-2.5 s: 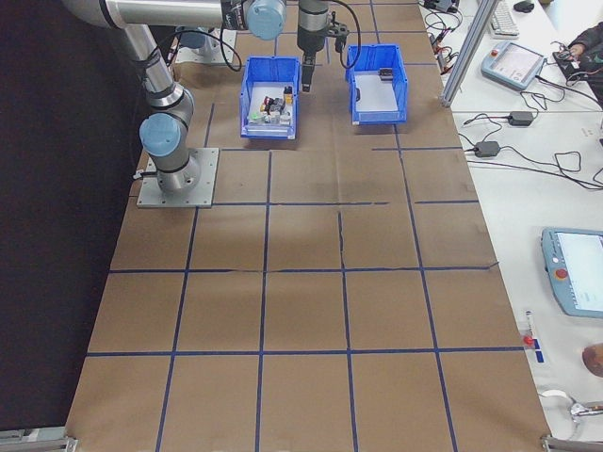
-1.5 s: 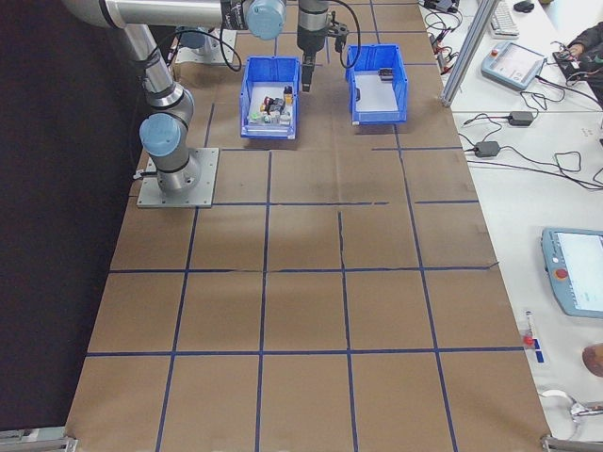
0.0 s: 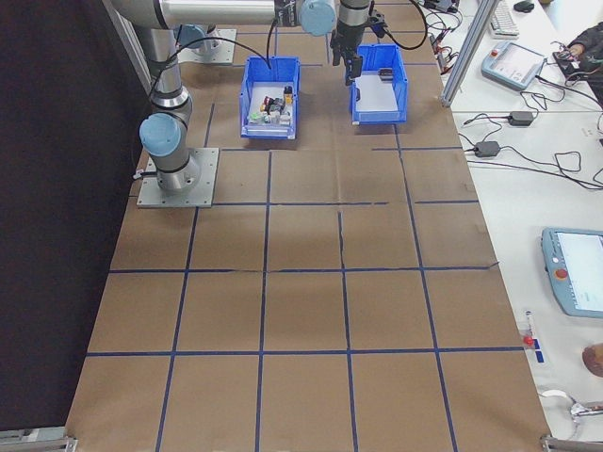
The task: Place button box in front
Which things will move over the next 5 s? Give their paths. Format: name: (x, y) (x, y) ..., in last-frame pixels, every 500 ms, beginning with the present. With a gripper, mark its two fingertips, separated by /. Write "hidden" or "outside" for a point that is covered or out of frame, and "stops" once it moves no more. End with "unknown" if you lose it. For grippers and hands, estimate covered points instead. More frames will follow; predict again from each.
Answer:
blue bin with buttons: (270, 97) (270, 97) (270, 97) (270, 97) (270, 97) (270, 97) (270, 97) (270, 97) (270, 97) (276, 96) (293, 88)
blue bin with two black parts: (376, 84) (376, 84) (376, 84) (376, 84) (376, 84) (376, 84) (376, 84) (380, 83) (385, 83) (395, 97) (395, 119)
right gripper: (350, 83)/(336, 66) (351, 70)/(352, 59) (352, 56)/(368, 52) (352, 45)/(382, 47) (344, 55)/(373, 56) (341, 63)/(368, 63) (338, 70)/(363, 70) (345, 68)/(363, 68) (354, 65)/(364, 65) (364, 78)/(371, 78) (362, 99)/(368, 99)
left gripper: outside outside outside outside (231, 56)/(258, 56) (234, 64)/(260, 64) (237, 73)/(263, 73) (240, 75)/(261, 75) (242, 76)/(259, 76) (249, 73)/(260, 73) (266, 63)/(273, 63)

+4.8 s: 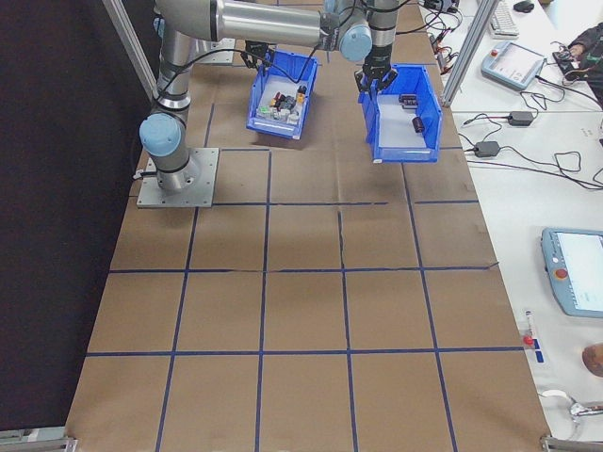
blue bin with buttons: (283, 94) (310, 78) (336, 61) (363, 48) (382, 69) (377, 83) stops
blue bin with two black parts: (402, 113) (384, 127) (365, 141) (347, 154) (345, 156) (343, 156) (337, 155) (323, 149) (311, 137) (301, 122) (294, 111)
right gripper: (370, 93)/(377, 93) (350, 107)/(356, 107) (329, 121)/(335, 121) (310, 134)/(315, 134) (306, 137)/(311, 137) (304, 137)/(309, 137) (300, 136)/(306, 136) (288, 129)/(294, 129) (278, 118)/(284, 118) (269, 105)/(275, 105) (263, 95)/(269, 95)
left gripper: (255, 70)/(262, 70) (283, 54)/(289, 54) (310, 37)/(316, 37) (336, 25)/(342, 25) (350, 46)/(359, 46) (346, 52)/(367, 51) (339, 31)/(363, 29) outside outside outside outside

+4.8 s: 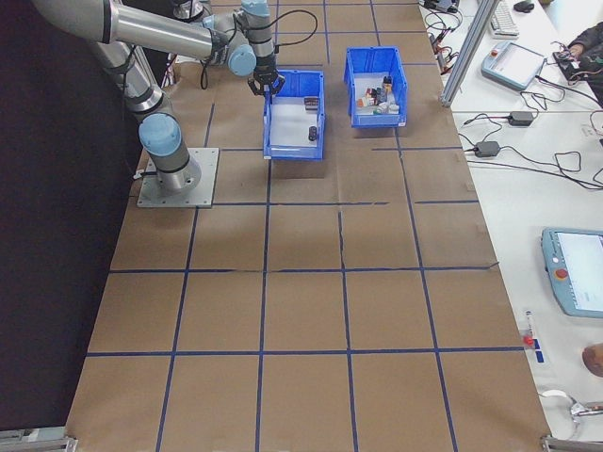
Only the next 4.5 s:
blue bin with two black parts: (294, 114) (293, 107) (292, 101) stops
right gripper: (264, 97)/(269, 97) (263, 91)/(269, 91) (262, 86)/(268, 86) (263, 82)/(275, 82) (265, 78)/(286, 79) (275, 77)/(300, 80) (300, 78)/(318, 90) (314, 79)/(326, 93) (320, 81)/(327, 93) (327, 83)/(327, 92)

